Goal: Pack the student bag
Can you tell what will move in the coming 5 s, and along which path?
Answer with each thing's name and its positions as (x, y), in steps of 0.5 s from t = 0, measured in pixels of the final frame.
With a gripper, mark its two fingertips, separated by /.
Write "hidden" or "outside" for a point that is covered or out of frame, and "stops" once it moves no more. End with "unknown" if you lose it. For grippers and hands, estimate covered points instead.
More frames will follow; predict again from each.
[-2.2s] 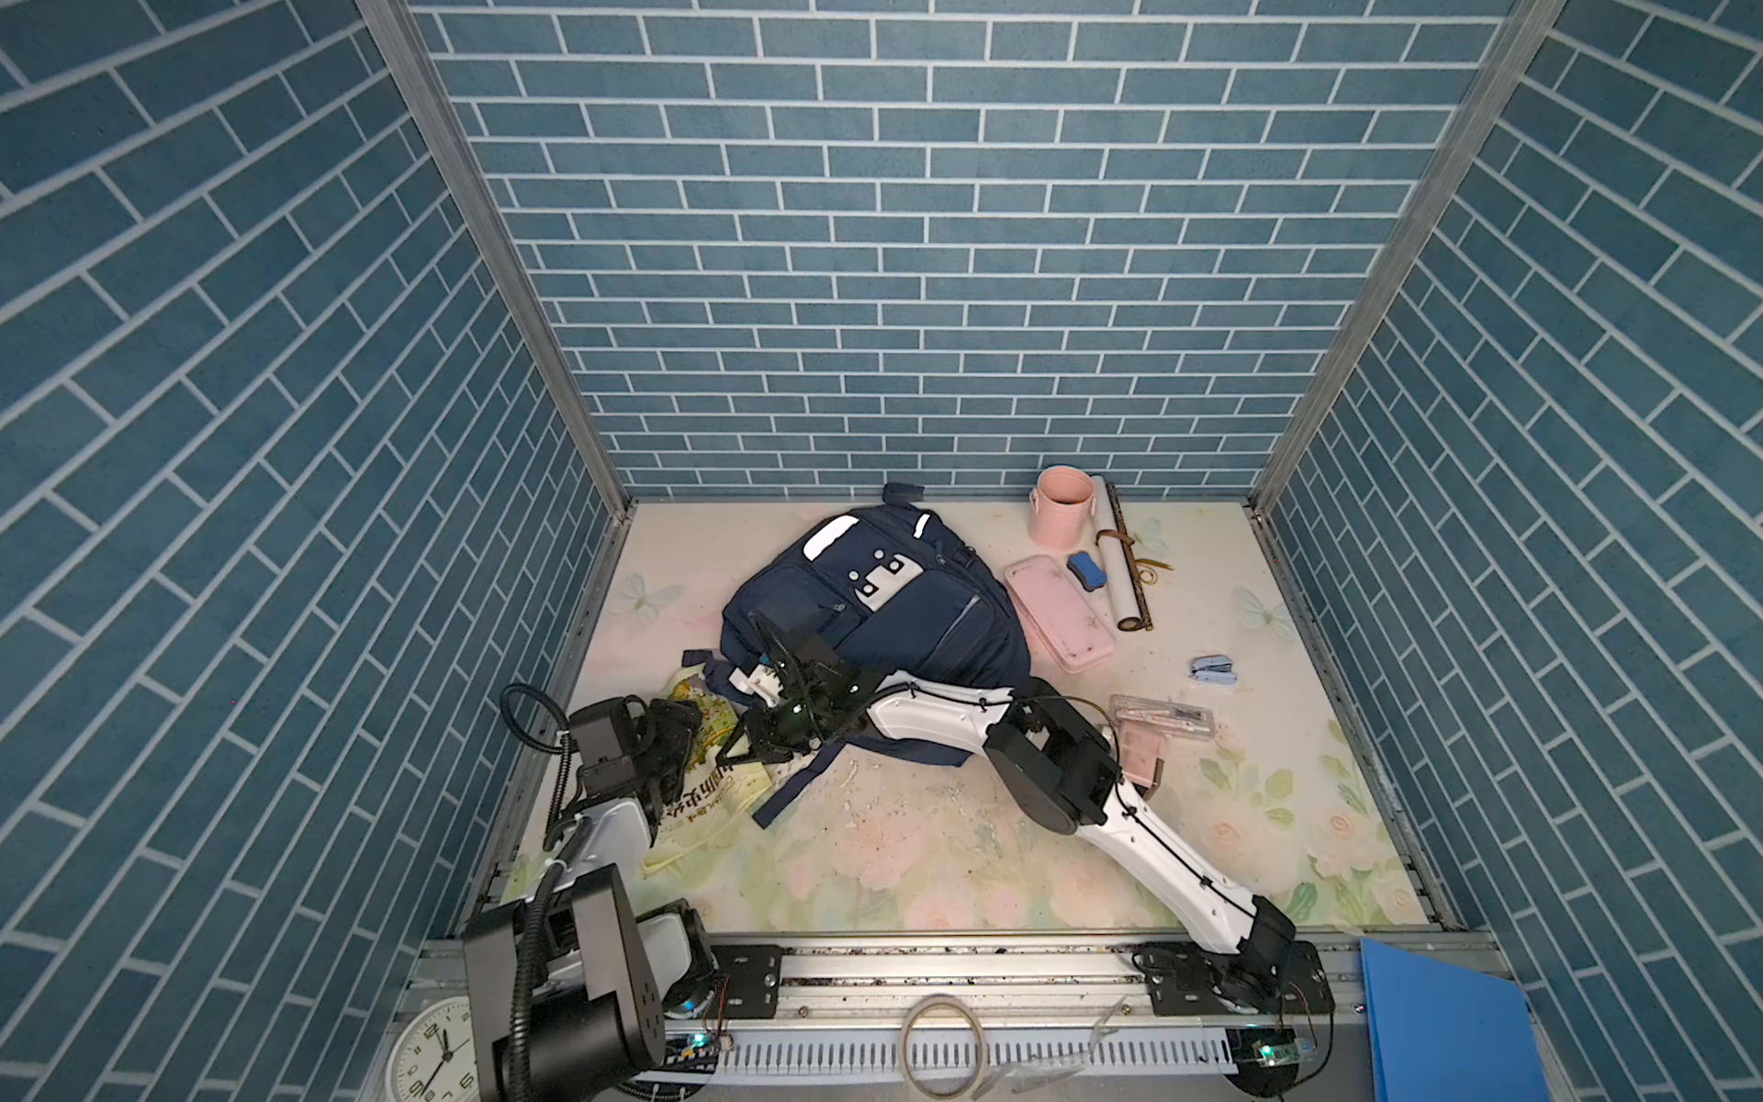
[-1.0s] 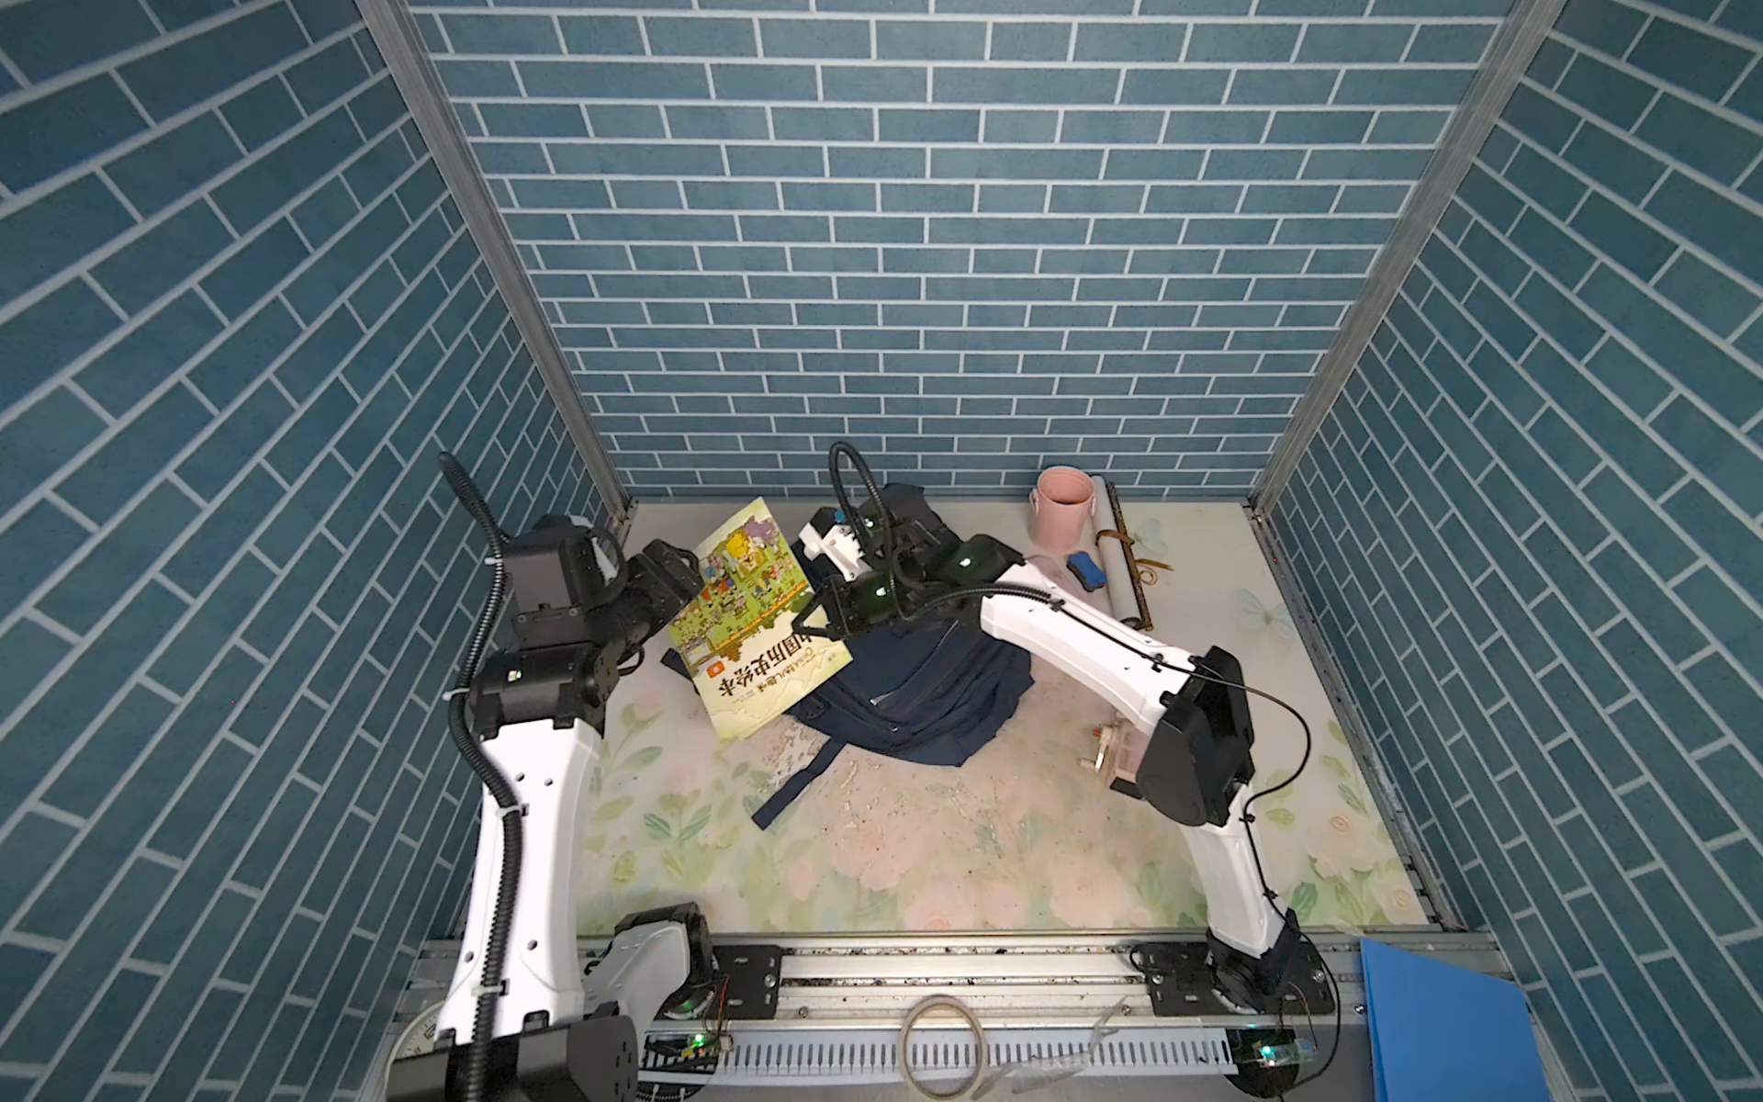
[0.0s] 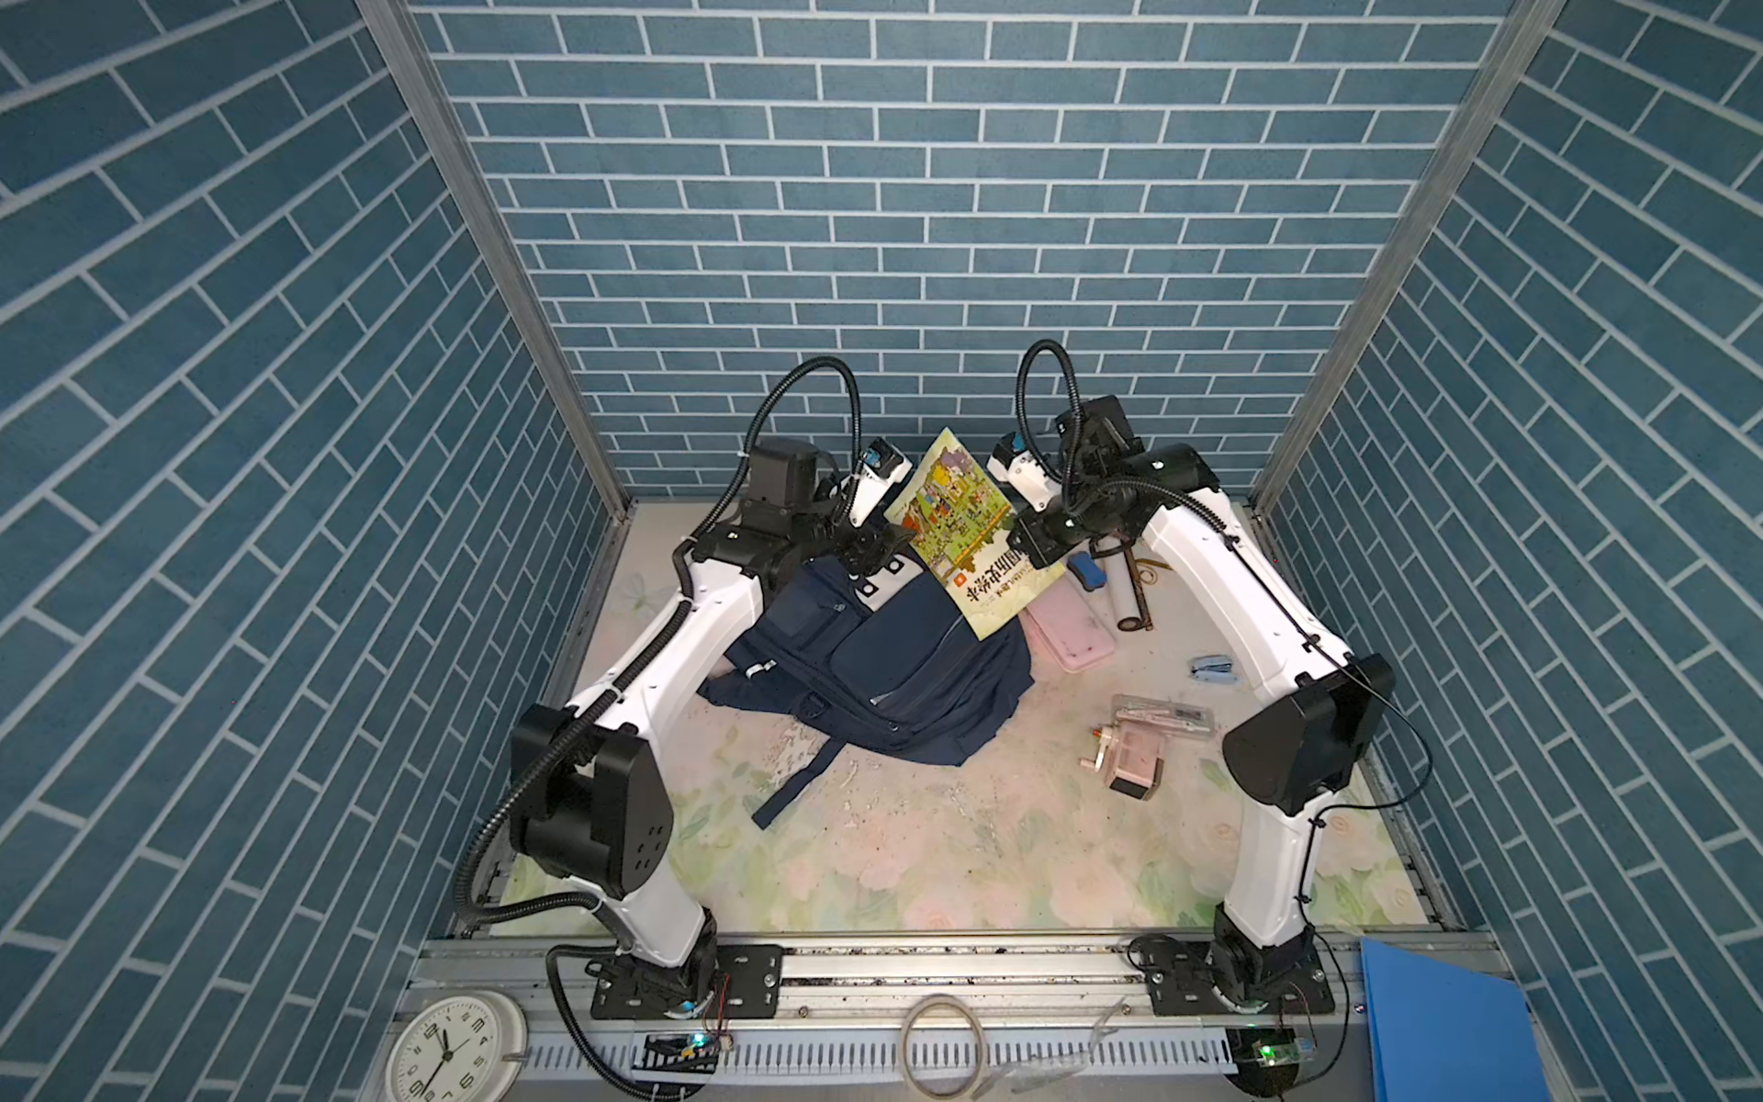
yellow picture book: (972, 532) (979, 568) (985, 583) (990, 566) (995, 549) (1021, 548) (1062, 558) (1102, 568) (1107, 583) (1112, 598) (1098, 602)
left gripper: (912, 532)/(909, 545) (927, 554)/(923, 564) (936, 563)/(931, 571) (934, 552)/(930, 561) (932, 542)/(929, 550) (926, 557)/(922, 568) (917, 590)/(911, 607) (909, 623)/(901, 645) (928, 655)/(918, 673) (947, 688)/(936, 702) (921, 617)/(914, 629)
right gripper: (1011, 537)/(1019, 548) (1028, 566)/(1035, 576) (1047, 579)/(1049, 590) (1069, 565)/(1062, 585) (1090, 551)/(1075, 581) (1107, 557)/(1093, 585) (1121, 576)/(1115, 595) (1135, 595)/(1138, 606) (1139, 610)/(1141, 621) (1142, 625)/(1145, 636) (1125, 626)/(1128, 637)

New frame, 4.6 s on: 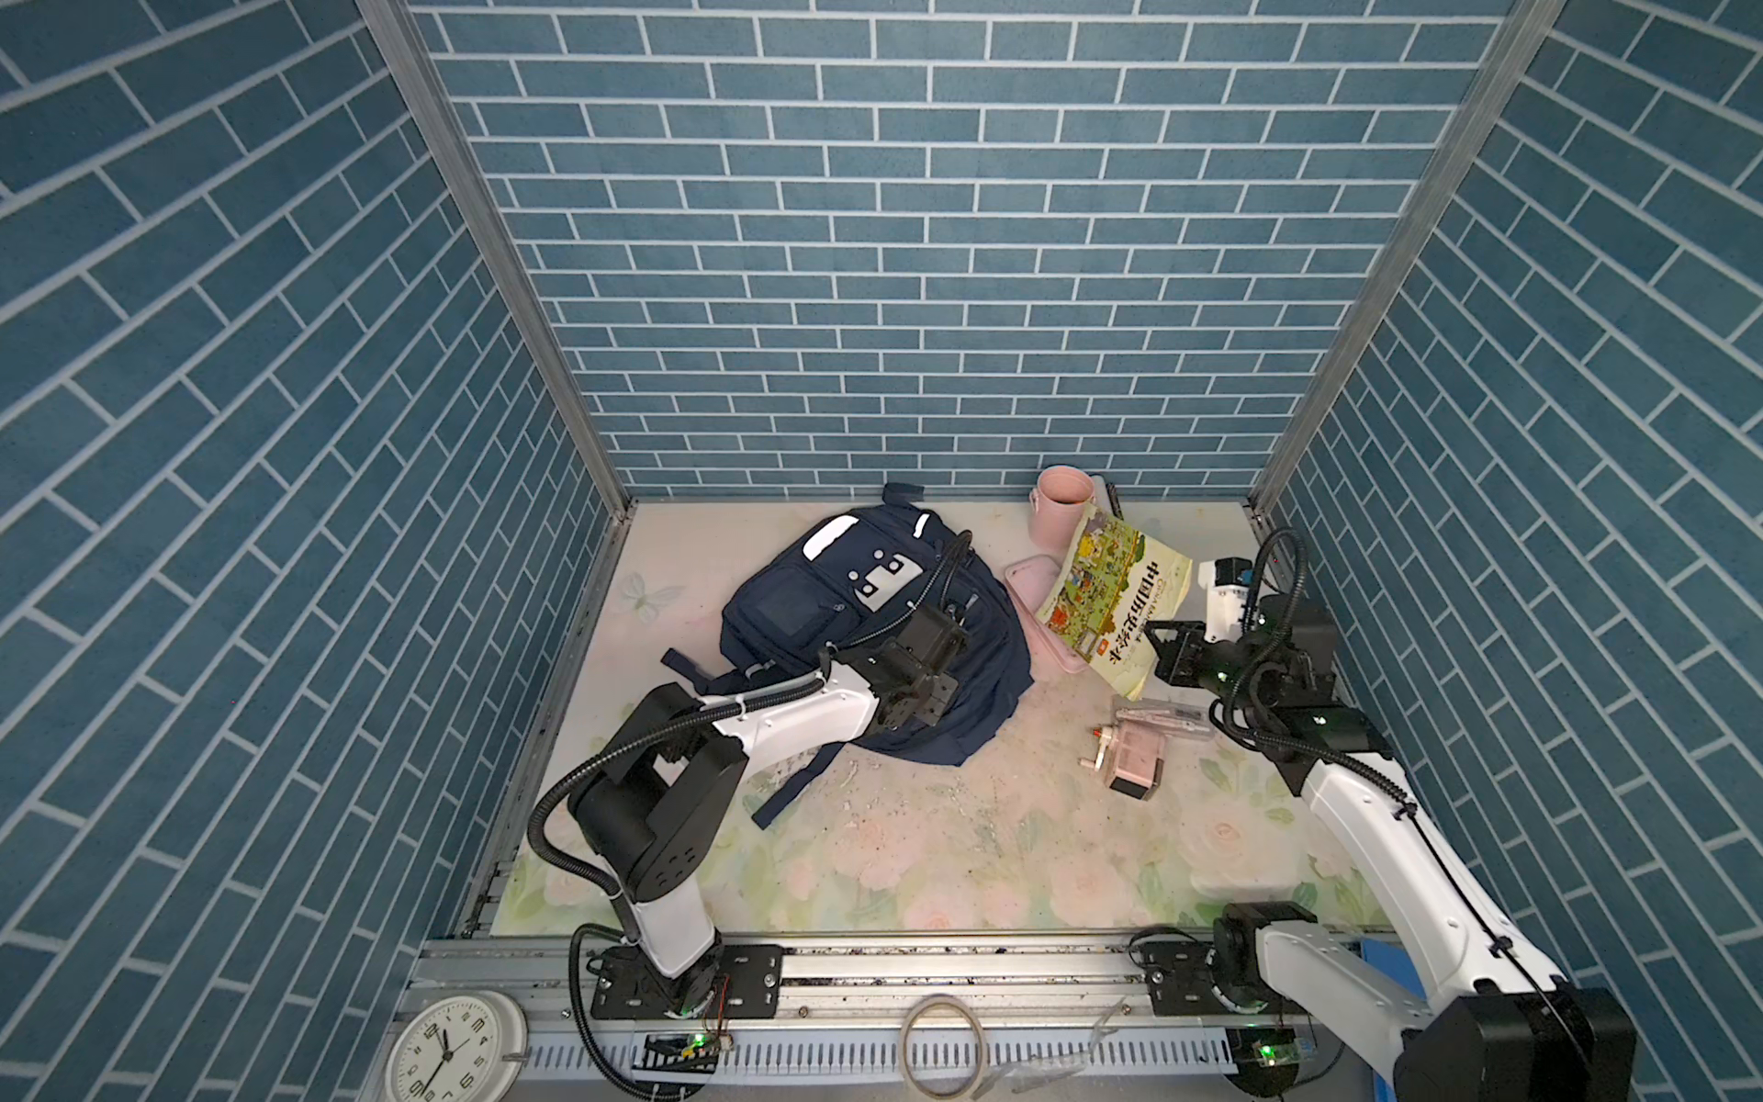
yellow picture book: (1113, 601) (1095, 603) (1031, 606) (956, 609) (910, 621) (873, 631) hidden hidden hidden hidden hidden
left gripper: (950, 694)/(939, 708) (914, 598)/(907, 609) (904, 570)/(900, 582) (901, 559)/(898, 573) (875, 568)/(872, 582) (857, 579)/(854, 593) (874, 595)/(868, 609) (890, 612)/(882, 625) (876, 703)/(863, 715) (860, 755)/(844, 769) (873, 738)/(861, 751)
right gripper: (1143, 628)/(1146, 639) (1120, 626)/(1123, 637) (1058, 622)/(1062, 633) (986, 617)/(992, 628) (957, 619)/(966, 628) (940, 623)/(950, 632) (972, 637)/(979, 650) (1003, 651)/(1007, 669) (1007, 664)/(1011, 682) (1004, 669)/(1010, 686) (999, 688)/(1009, 698)

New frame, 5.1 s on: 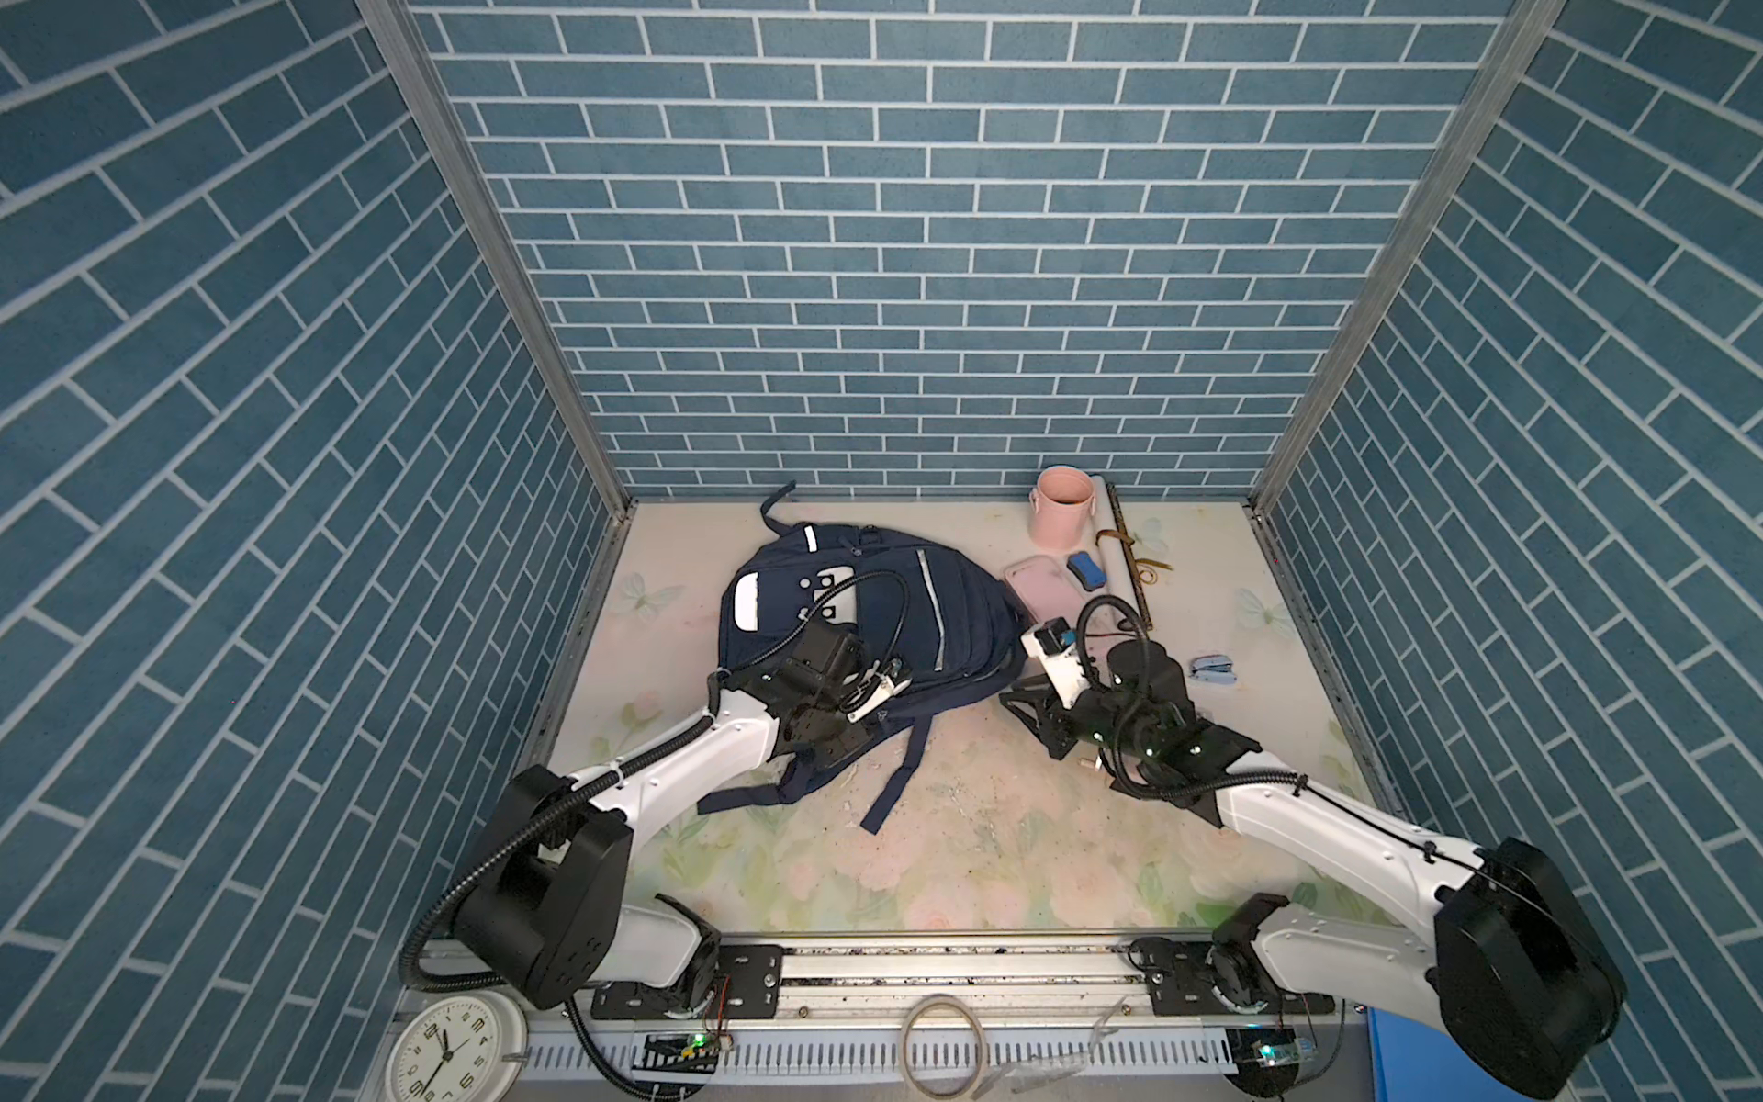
navy blue backpack: (862, 636) (879, 645) (887, 648) (893, 649) stops
left gripper: (879, 733)/(868, 744) (892, 716)/(884, 727) (909, 719)/(901, 730) (926, 716)/(917, 727) (939, 712)/(931, 723) (946, 715)/(938, 726) (949, 716)/(940, 727) (952, 715)/(944, 726) stops
right gripper: (997, 694)/(1008, 703) (942, 730)/(956, 738) (942, 703)/(953, 709) (949, 691)/(960, 690) (956, 683)/(967, 680) (965, 687)/(976, 680) (973, 689)/(984, 682) stops

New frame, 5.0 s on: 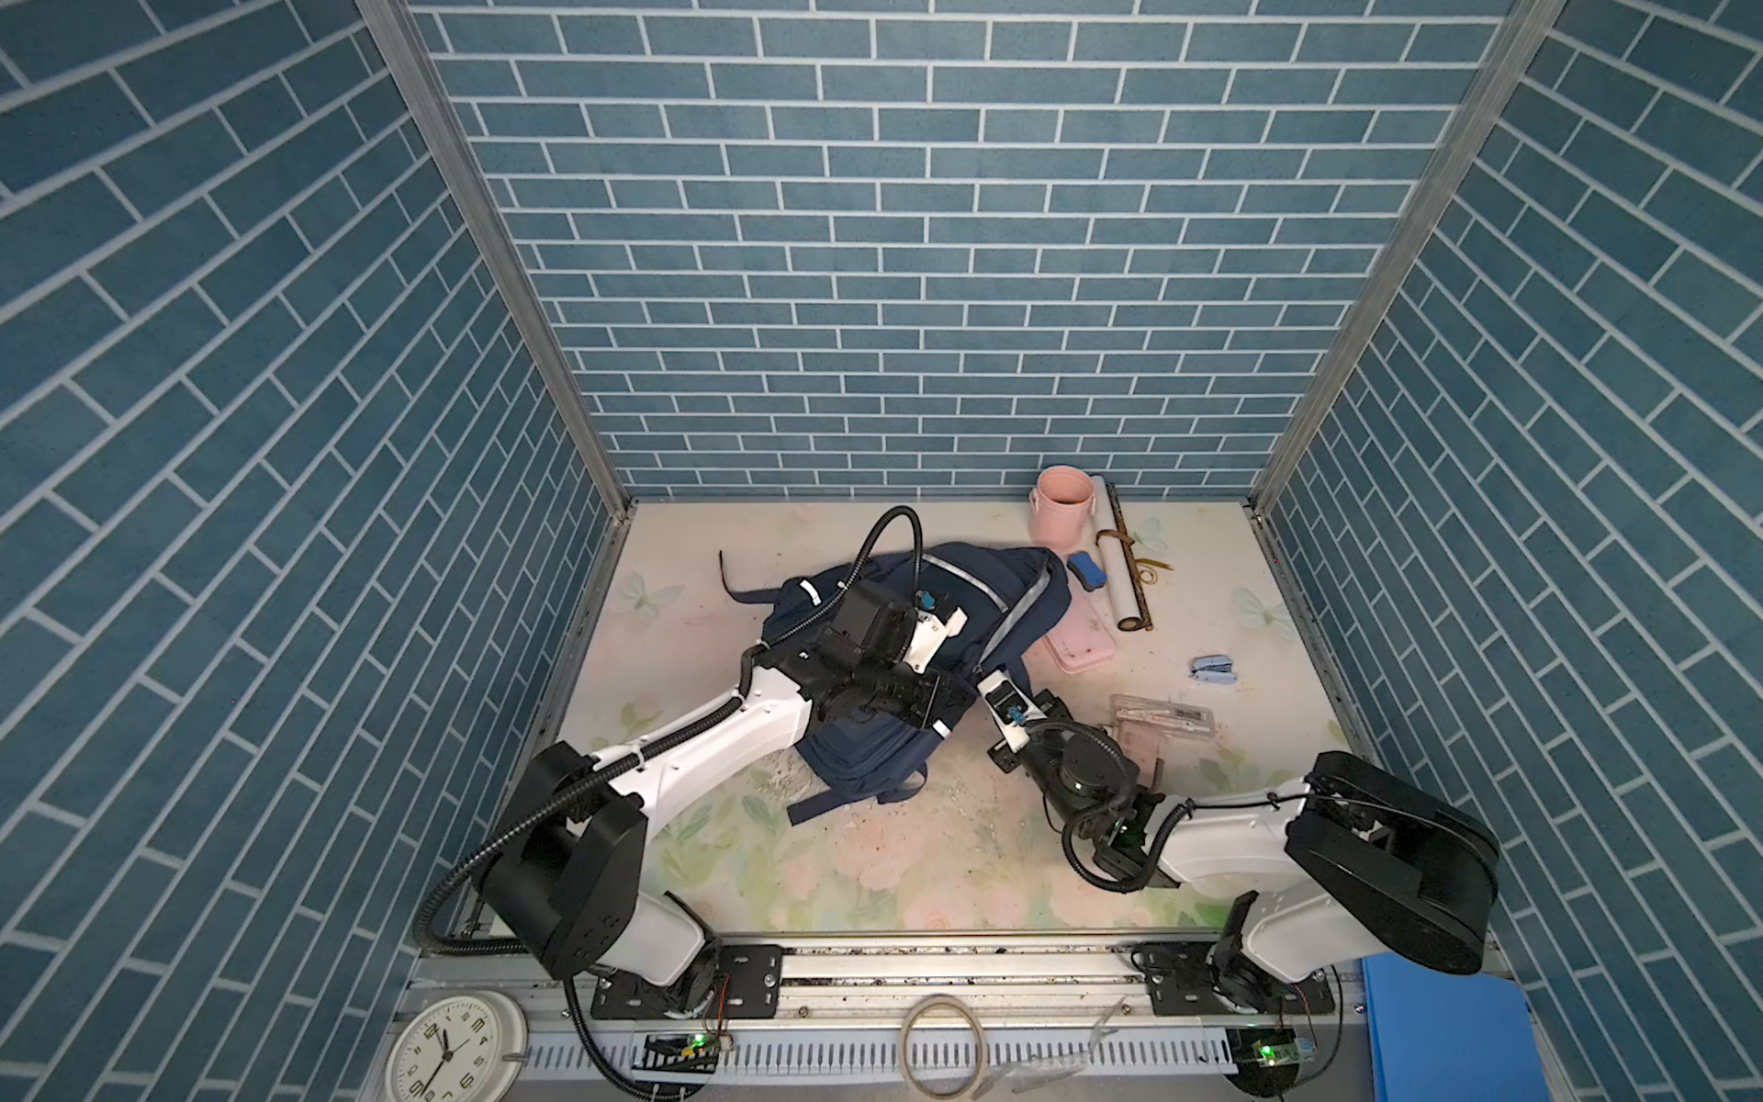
navy blue backpack: (904, 650) (903, 650) (899, 651) (890, 655) (876, 651) (868, 628) stops
left gripper: (961, 705)/(953, 716) (955, 711)/(947, 722) (947, 715)/(939, 726) (928, 721)/(919, 732) (898, 731)/(888, 742) (860, 709)/(851, 721) (876, 712)/(870, 725) (908, 716)/(899, 726) (925, 716)/(914, 722) stops
right gripper: (981, 683)/(992, 675) (981, 684)/(992, 678) (984, 685)/(994, 678) (998, 682)/(1009, 676) (1018, 674)/(1029, 668) (987, 687)/(999, 678) (969, 709)/(982, 690) (970, 716)/(986, 696) (979, 730)/(993, 701) stops

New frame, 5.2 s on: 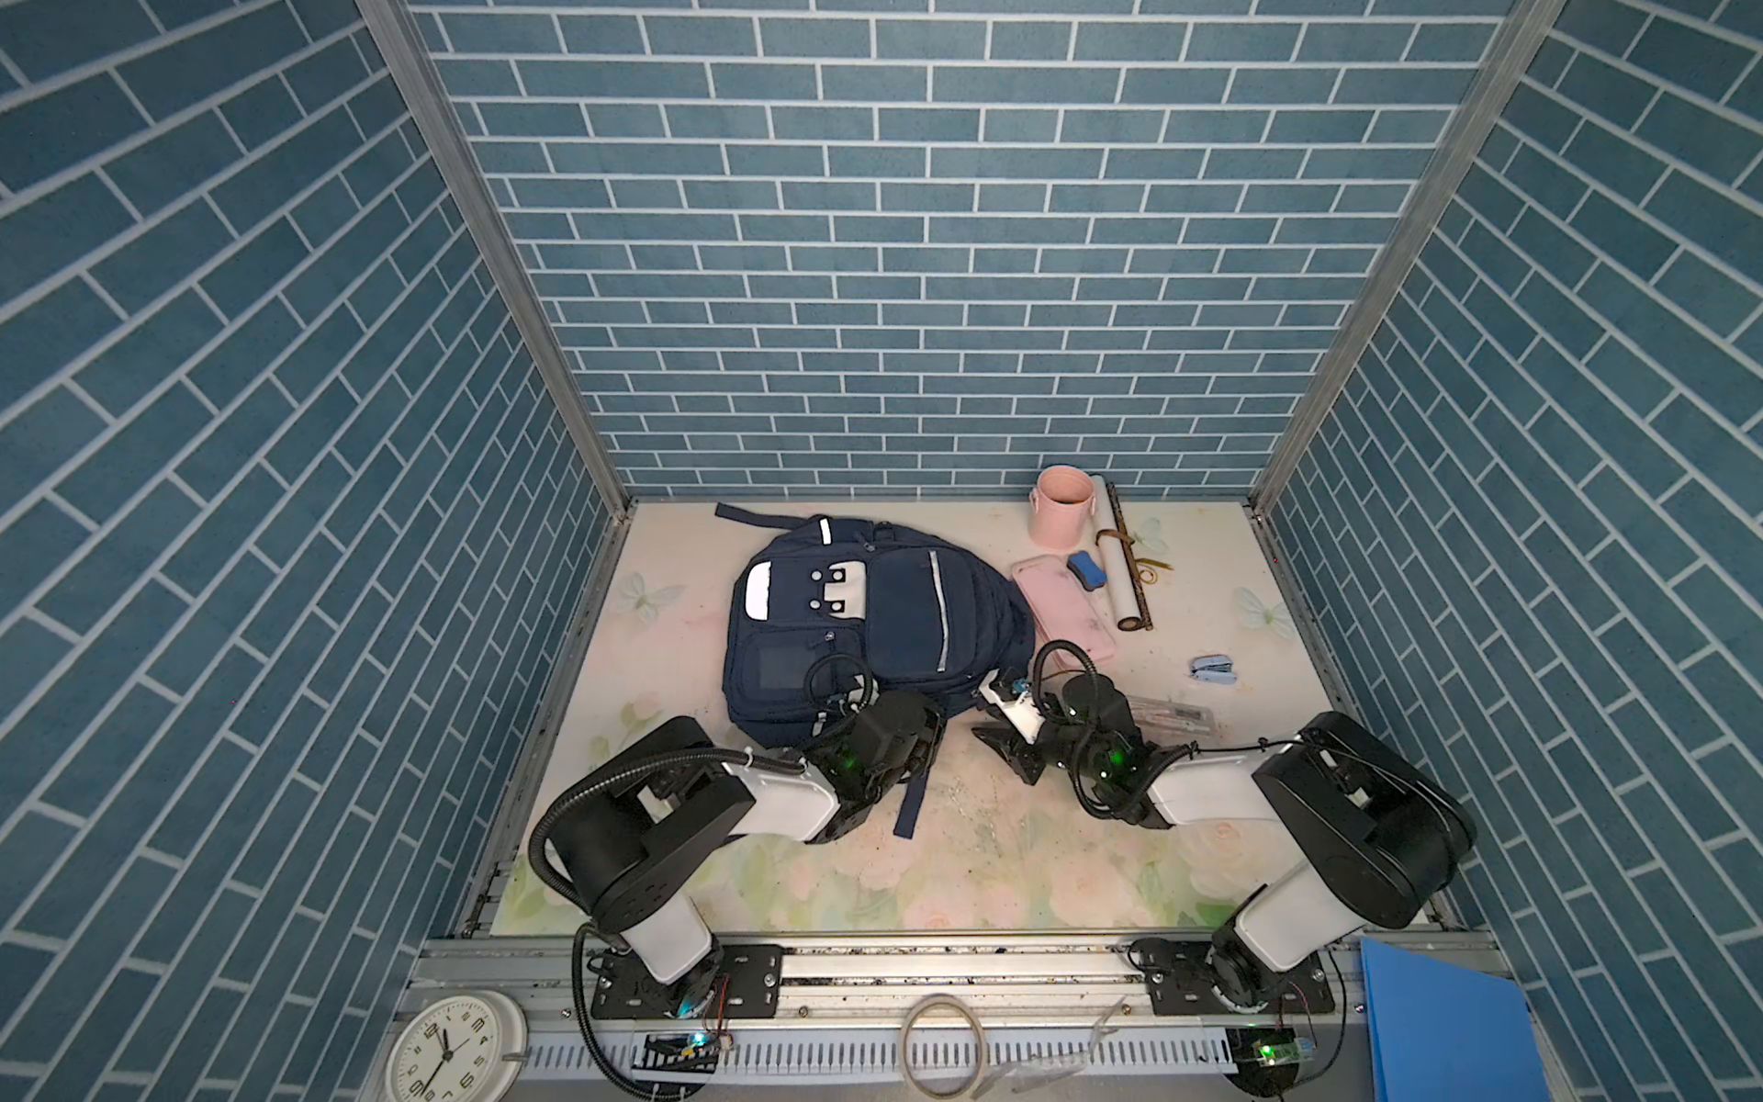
left gripper: (937, 703)/(926, 708) (938, 703)/(927, 708) (950, 694)/(939, 699) (967, 680)/(956, 686) (963, 684)/(954, 692) (939, 689)/(932, 698) (906, 683)/(900, 695) (864, 653)/(858, 667) (885, 669)/(879, 682) (907, 685)/(899, 696) (895, 699)/(886, 712)
right gripper: (970, 727)/(986, 697) (971, 710)/(986, 688) (980, 690)/(993, 677) (992, 672)/(1003, 664) (1004, 675)/(1015, 667) (1015, 672)/(1025, 665) (1013, 669)/(1021, 663) (974, 679)/(982, 673) (968, 684)/(976, 678) (962, 689)/(970, 683) (976, 679)/(985, 673)

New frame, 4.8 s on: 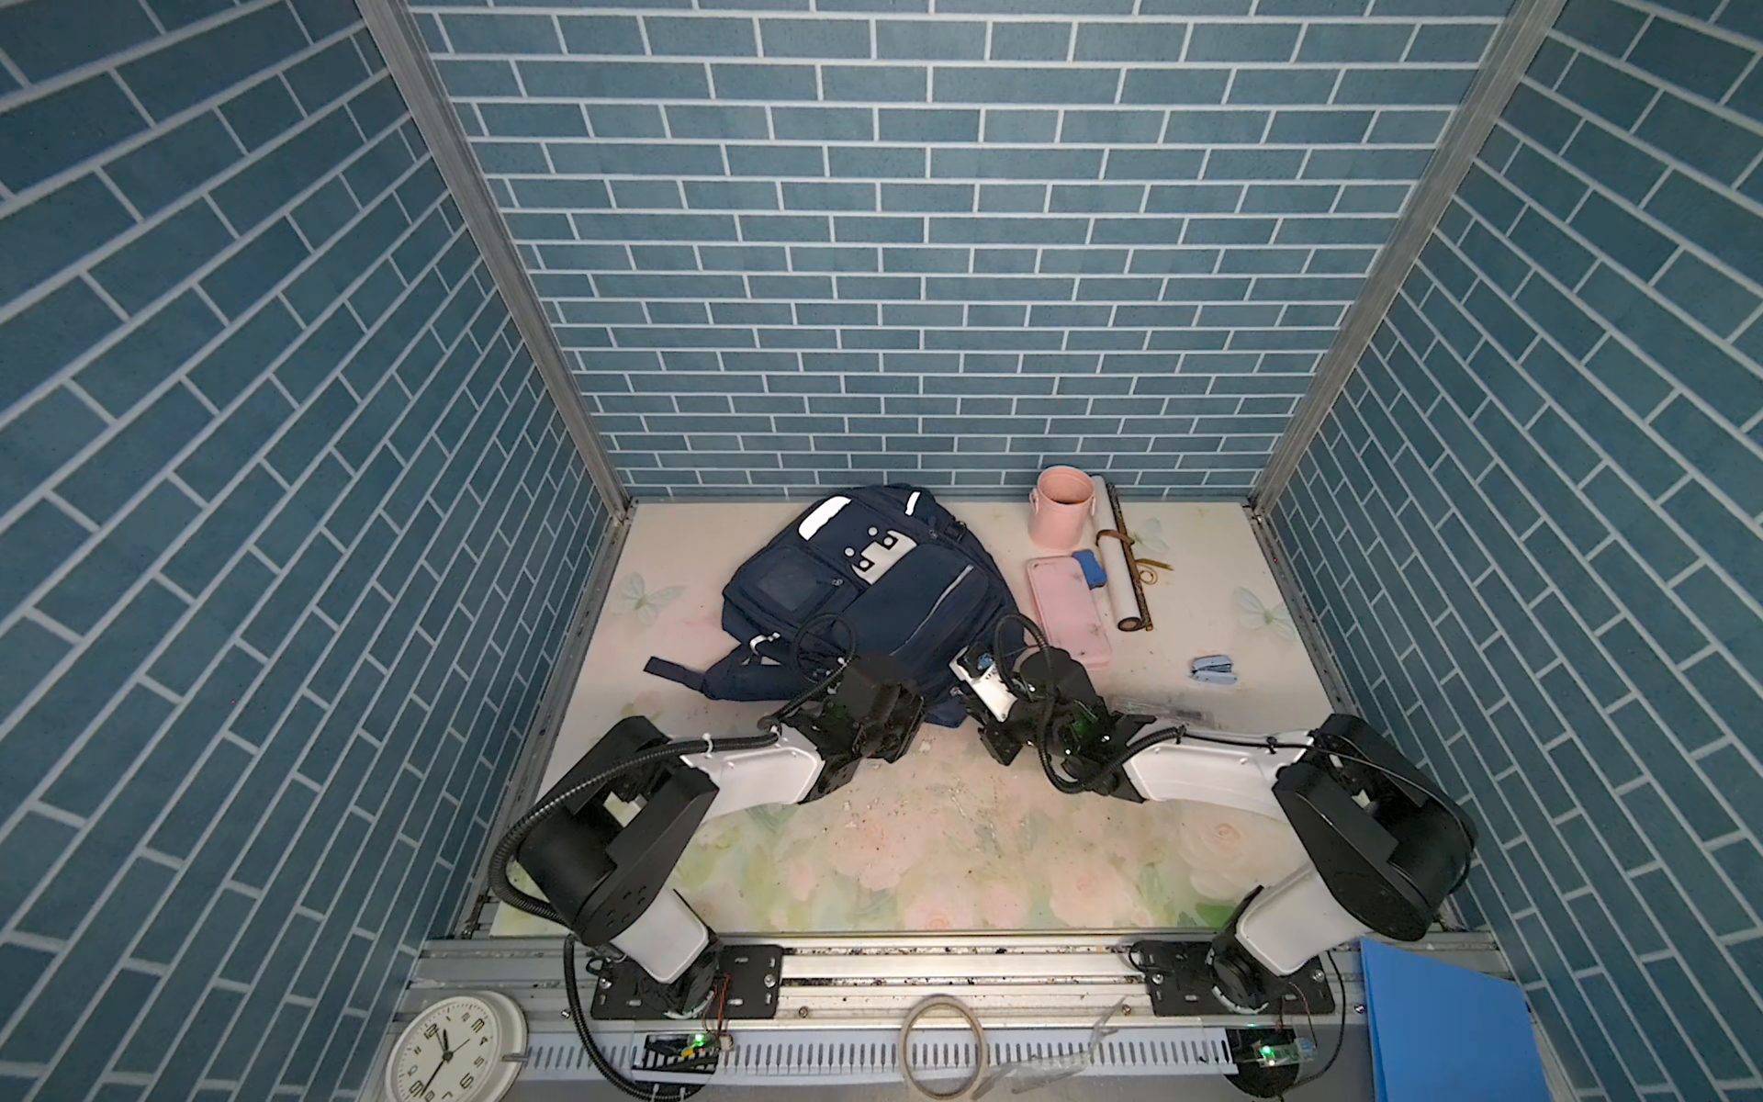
left gripper: (920, 694)/(912, 705) (857, 700)/(849, 714) (808, 669)/(802, 682) (854, 701)/(846, 715) (891, 708)/(883, 722) (888, 711)/(880, 725) (858, 722)/(849, 736) (849, 722)/(840, 736) (858, 707)/(850, 723) (889, 689)/(878, 710) (923, 694)/(906, 719)
right gripper: (959, 692)/(967, 686) (994, 665)/(1002, 660) (967, 675)/(975, 670) (927, 697)/(935, 691) (917, 712)/(925, 704) (926, 712)/(934, 704) (973, 678)/(981, 670) (989, 639)/(997, 634) (996, 640)/(1006, 634) (1016, 653)/(1031, 645) (1022, 658)/(1039, 653)

